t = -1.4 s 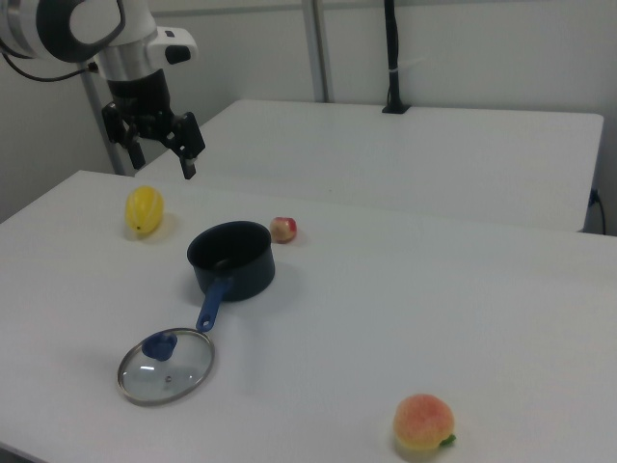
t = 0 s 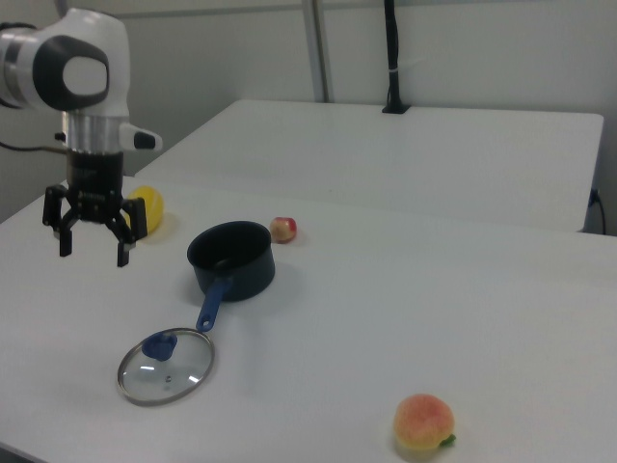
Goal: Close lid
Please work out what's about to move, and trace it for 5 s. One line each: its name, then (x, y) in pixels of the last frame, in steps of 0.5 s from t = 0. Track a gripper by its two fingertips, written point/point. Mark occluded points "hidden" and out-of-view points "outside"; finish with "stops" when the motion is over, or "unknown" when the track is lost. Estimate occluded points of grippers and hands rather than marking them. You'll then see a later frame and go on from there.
glass lid with blue knob: (166, 366) (166, 366) (166, 366) (165, 366) (164, 366) (153, 355) (139, 343) (128, 292) (139, 253) (171, 246) (202, 240)
gripper: (122, 265)/(70, 256) (151, 318)/(103, 311) (169, 340)/(127, 335) (178, 346)/(137, 342) (174, 353)/(146, 350) (173, 353)/(145, 350) (148, 339)/(120, 338) (135, 280)/(107, 279) (148, 210)/(120, 207) (209, 205)/(183, 199) (224, 223)/(199, 218)

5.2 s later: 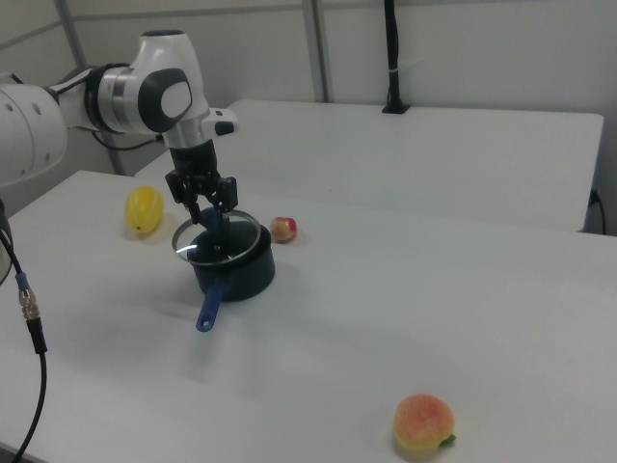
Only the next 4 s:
glass lid with blue knob: (217, 236) (221, 239) (225, 241) stops
gripper: (226, 227)/(201, 222) (232, 230)/(207, 227) (234, 231)/(209, 228) (235, 233)/(211, 231) (236, 234)/(209, 232) (239, 227)/(204, 223) (225, 187)/(189, 181) (179, 162)/(144, 145) (165, 171)/(127, 154)

